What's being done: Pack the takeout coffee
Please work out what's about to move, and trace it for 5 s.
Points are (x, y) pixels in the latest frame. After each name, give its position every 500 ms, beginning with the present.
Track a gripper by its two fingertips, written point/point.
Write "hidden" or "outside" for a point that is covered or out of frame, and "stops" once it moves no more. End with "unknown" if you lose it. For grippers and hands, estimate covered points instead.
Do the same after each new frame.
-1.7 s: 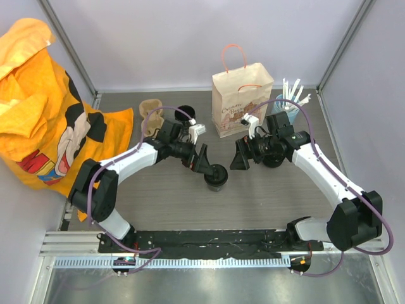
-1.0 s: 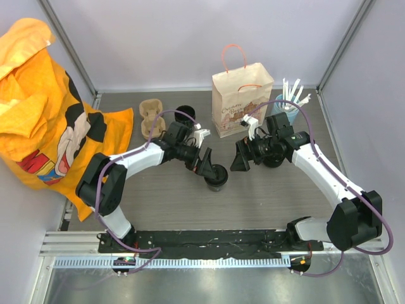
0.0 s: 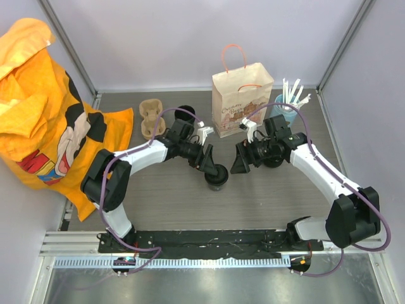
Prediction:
black lidded coffee cup: (216, 178) (214, 175) (212, 170) (211, 167) (211, 165) stops
robot's left gripper: (210, 169)/(216, 173) (207, 166)/(214, 170) (203, 161)/(211, 165) (202, 158)/(211, 162) stops
robot's right gripper: (231, 171)/(241, 164) (227, 174)/(235, 172) (222, 172)/(227, 173) (219, 170)/(223, 171) (220, 164)/(222, 166) (220, 165)/(222, 167) (222, 159)/(225, 161) (222, 151)/(225, 153) (220, 152)/(222, 154) stops

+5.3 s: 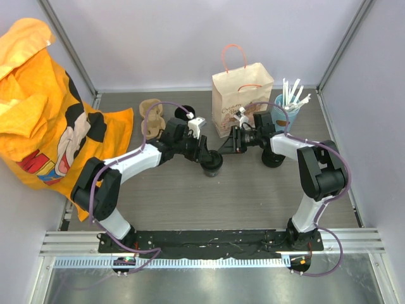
robot's left gripper: (204, 156)/(211, 160) (203, 157)/(210, 160) (203, 157)/(210, 160) (202, 156)/(209, 160) (204, 155)/(211, 159) (199, 150)/(211, 156) (194, 149)/(210, 157) (192, 151)/(208, 159) (193, 144)/(208, 153) (184, 127)/(199, 134) (157, 115)/(172, 118)
robot's right gripper: (218, 153)/(221, 154) (217, 153)/(220, 153) (215, 153)/(219, 152) (214, 153)/(220, 150) (217, 153)/(227, 148) (214, 149)/(223, 144) (216, 151)/(225, 143) (217, 153)/(226, 144) (218, 153)/(226, 143) (221, 154)/(228, 142) (212, 170)/(215, 155)

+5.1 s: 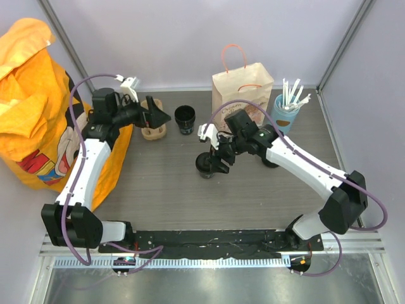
black lidded coffee cup: (207, 165) (207, 165) (206, 166) (206, 165) (203, 157) (221, 117) (252, 70) (277, 64) (282, 70) (284, 74) (282, 75)
robot's left gripper: (155, 114)/(171, 117) (142, 123)/(156, 120) (141, 122)/(155, 120) (142, 123)/(155, 120) (142, 120)/(155, 117) (165, 82)/(179, 83) (201, 74)/(216, 80) (209, 67)/(226, 79) (212, 63)/(225, 76) (214, 65)/(224, 74) (222, 71)/(223, 71)
robot's right gripper: (212, 170)/(214, 156) (208, 173)/(209, 164) (205, 173)/(205, 167) (205, 171)/(205, 168) (205, 166)/(205, 166) (204, 118)/(204, 118) (254, 72)/(254, 72) (280, 74)/(280, 73) (285, 75)/(285, 75) (285, 78)/(286, 77) (282, 79)/(283, 79)

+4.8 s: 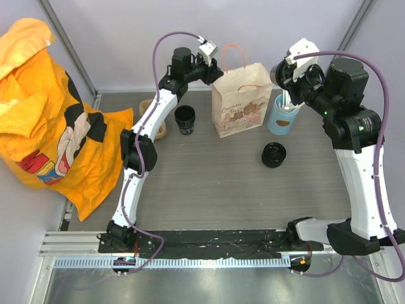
black lidded coffee cup: (283, 74) (280, 77) (277, 75) (276, 68) (276, 62) (276, 62) (274, 64) (272, 66) (268, 64) (255, 76) (240, 100)
paper bag with orange handles: (241, 100) (240, 99) (235, 98) (234, 98) (233, 98) (233, 98) (233, 98) (231, 101) (227, 116) (225, 134) (222, 143)
robot's left gripper: (220, 70)/(223, 73) (222, 72)/(223, 72) (216, 76)/(216, 76) (213, 80)/(217, 82) (206, 74)/(215, 78) (208, 74)/(216, 77) (211, 80)/(214, 81) (215, 84)/(215, 84) (212, 105)/(213, 105) (205, 123)/(205, 123) (200, 123)/(204, 126)
robot's right gripper: (284, 79)/(285, 78) (281, 80)/(281, 80) (277, 79)/(277, 78) (275, 66)/(275, 66) (278, 65)/(278, 65) (277, 66)/(278, 66) (275, 70)/(275, 69) (274, 71)/(274, 71) (269, 67)/(269, 67) (254, 81)/(254, 81) (244, 101)/(244, 101)

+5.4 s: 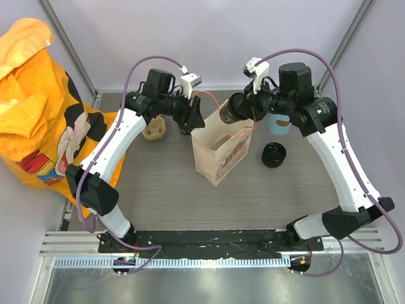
black lidded coffee cup: (234, 109) (229, 117) (231, 121) stops
robot's left gripper: (197, 120)/(205, 125) (197, 114)/(205, 119) (198, 110)/(205, 115) (199, 107)/(202, 109) (198, 105)/(199, 106) stops
robot's right gripper: (237, 109)/(237, 109) (229, 116)/(230, 116) (227, 121)/(228, 121) (227, 125)/(227, 125) (227, 128)/(227, 127) (228, 128)/(228, 128) (228, 128)/(228, 127) (228, 126)/(228, 126) stops

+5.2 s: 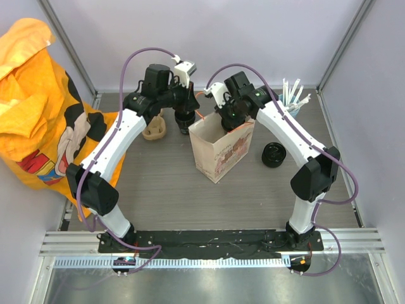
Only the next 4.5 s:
black lidded coffee cup: (232, 123) (233, 125) (234, 127) (234, 128) (234, 130) (233, 131) stops
robot's right gripper: (228, 125)/(228, 125) (230, 127)/(230, 126) (231, 130)/(231, 130) (231, 130)/(231, 130) (231, 132)/(231, 131) (231, 133)/(231, 133) stops

